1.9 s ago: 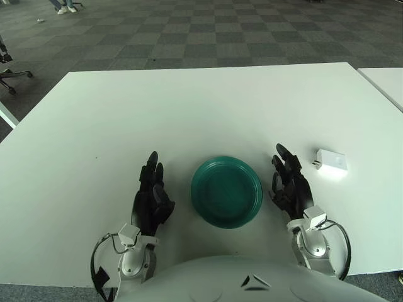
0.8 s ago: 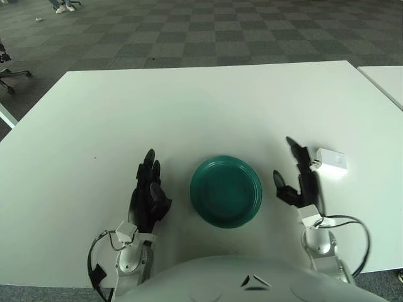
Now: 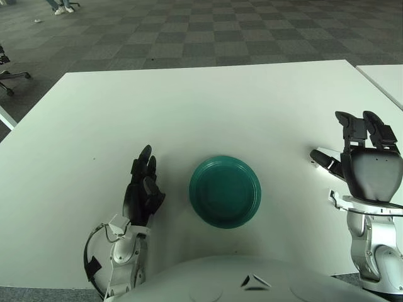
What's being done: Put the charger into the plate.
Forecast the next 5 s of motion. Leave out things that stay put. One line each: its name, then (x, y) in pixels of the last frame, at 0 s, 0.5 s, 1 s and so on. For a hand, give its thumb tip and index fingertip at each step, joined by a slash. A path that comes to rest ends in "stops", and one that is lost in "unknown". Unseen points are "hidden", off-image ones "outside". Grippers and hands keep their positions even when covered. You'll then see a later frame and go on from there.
right robot hand: (311, 152)/(336, 112) (323, 158)/(342, 115) (335, 163)/(347, 118) (346, 168)/(352, 121) (344, 173)/(341, 127) (343, 176)/(333, 132) (337, 176)/(325, 134) (332, 177)/(320, 137) (327, 177)/(317, 139) (322, 177)/(314, 142) (321, 172)/(316, 139)

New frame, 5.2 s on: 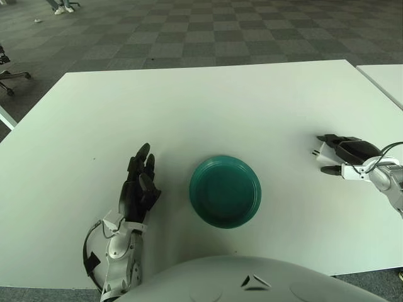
white charger: (332, 157) (334, 154) (336, 152) (338, 151) (334, 154) (319, 144) (284, 136) (251, 147) (235, 168) (236, 182) (242, 192)
left robot hand: (142, 174)/(148, 143) (143, 174)/(148, 143) (142, 173)/(147, 142) (141, 172)/(147, 141) (140, 171)/(145, 141) (139, 171)/(144, 141) (139, 170)/(145, 140) (141, 172)/(147, 142) (149, 175)/(154, 145) (160, 176)/(164, 146) (169, 176)/(173, 146)
right robot hand: (321, 169)/(317, 137) (319, 164)/(320, 139) (319, 162)/(323, 140) (320, 161)/(325, 141) (316, 165)/(320, 143) (304, 160)/(305, 133) (272, 156)/(269, 125) (243, 168)/(235, 136) (233, 190)/(218, 158) (237, 204)/(217, 171) (247, 214)/(223, 179)

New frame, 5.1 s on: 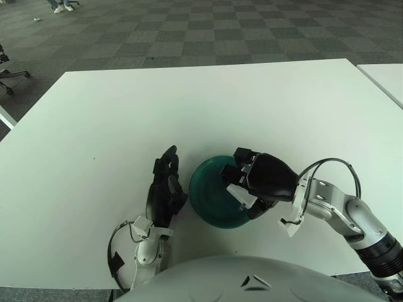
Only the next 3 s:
white charger: (243, 194) (233, 190) stops
left robot hand: (171, 176)/(174, 146) (173, 176)/(175, 146) (179, 177)/(179, 147) (179, 177)/(179, 147) (174, 180)/(175, 149) (170, 183)/(172, 152) (167, 186)/(169, 156)
right robot hand: (249, 216)/(224, 181) (248, 208)/(222, 171) (243, 198)/(218, 158) (249, 176)/(230, 134) (258, 145)/(263, 128) (258, 144)/(269, 134) (256, 150)/(268, 140)

